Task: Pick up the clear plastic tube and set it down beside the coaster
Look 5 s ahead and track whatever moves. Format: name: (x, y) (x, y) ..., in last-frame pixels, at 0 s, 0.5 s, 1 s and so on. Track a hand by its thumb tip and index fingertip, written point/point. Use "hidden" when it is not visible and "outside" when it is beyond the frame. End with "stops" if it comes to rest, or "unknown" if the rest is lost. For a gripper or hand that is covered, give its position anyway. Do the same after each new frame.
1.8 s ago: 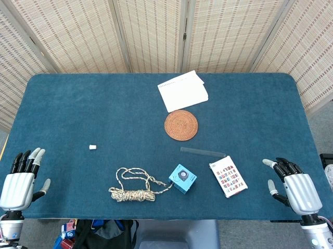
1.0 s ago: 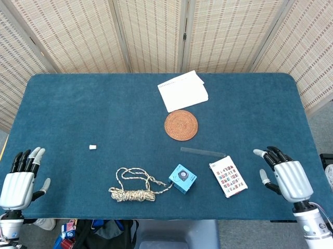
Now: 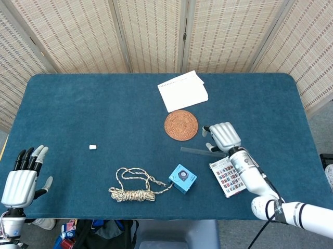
clear plastic tube: (203, 152) (203, 152) (203, 152) (203, 152) (203, 152) (204, 152) (205, 150) (208, 146) (217, 138) (225, 137) (226, 139)
left robot hand: (51, 177)/(47, 148) (52, 178)/(48, 149) (53, 179)/(49, 150) (53, 180)/(50, 150) (53, 180)/(50, 150) (53, 180)/(50, 150) (54, 178)/(51, 149) (57, 172)/(56, 143) (70, 155)/(73, 128) (80, 151)/(85, 135) (84, 156)/(85, 146)
right robot hand: (207, 144)/(204, 135) (198, 154)/(196, 144) (197, 155)/(197, 147) (198, 155)/(198, 148) (199, 155)/(199, 148) (200, 154)/(200, 149) (201, 153)/(200, 147) (204, 149)/(203, 142) (213, 141)/(213, 135) (222, 141)/(222, 134) (223, 142)/(223, 136)

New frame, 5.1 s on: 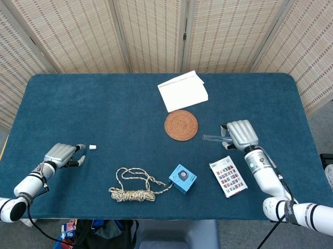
clear plastic tube: (226, 139) (228, 140) (229, 140) (232, 140) (233, 140) stops
left robot hand: (84, 156)/(84, 147) (87, 156)/(87, 147) (92, 154)/(92, 146) (94, 152)/(95, 142) (92, 151)/(96, 133) (91, 150)/(97, 133) (95, 149)/(99, 140) (97, 150)/(100, 143) stops
right robot hand: (223, 143)/(223, 136) (225, 143)/(225, 137) (226, 144)/(226, 137) (228, 143)/(228, 137) (229, 143)/(229, 137) stops

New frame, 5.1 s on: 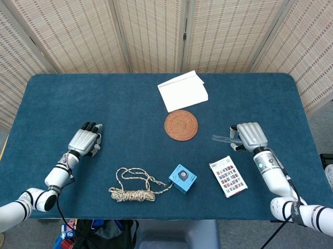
clear plastic tube: (235, 141) (234, 141) (219, 141) (188, 139) (169, 135) (166, 133) (163, 133) (165, 131) (164, 129) (164, 129) (168, 130)
small white stopper: (97, 146) (96, 145) (102, 136) (116, 131) (129, 131) (136, 133) (137, 134) (140, 135) (140, 133) (139, 132) (144, 133)
left robot hand: (97, 149)/(98, 144) (96, 147)/(97, 142) (101, 139)/(102, 133) (114, 134)/(115, 128) (127, 134)/(127, 128) (134, 136)/(135, 130) (136, 137)/(137, 130) (138, 139)/(139, 131) (139, 136)/(140, 130) (138, 135)/(138, 128) (133, 139)/(135, 112)
right robot hand: (231, 144)/(232, 138) (230, 144)/(231, 137) (214, 144)/(214, 137) (182, 143)/(182, 136) (162, 140)/(162, 133) (159, 137)/(159, 130) (157, 137)/(157, 130) (156, 136)/(156, 129) (153, 134)/(154, 128) (152, 133)/(152, 127) (156, 134)/(156, 128)

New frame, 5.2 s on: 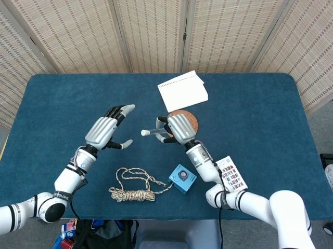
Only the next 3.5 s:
clear plastic tube: (170, 130) (165, 135) (155, 143) (153, 146) (151, 144) (148, 141) stops
small white stopper: (146, 133) (143, 141) (133, 146) (131, 148) (130, 151) stops
left robot hand: (132, 141)/(134, 106) (119, 141)/(121, 107) (115, 143)/(117, 110) (114, 144)/(116, 111) (112, 144)/(114, 111) (104, 144)/(105, 111) (86, 144)/(85, 113) (65, 153)/(61, 122)
right robot hand: (157, 135)/(157, 128) (157, 140)/(157, 134) (148, 147)/(148, 141) (146, 150)/(145, 144) (146, 150)/(143, 140) (158, 141)/(152, 127) (201, 130)/(197, 124) (253, 150)/(248, 148)

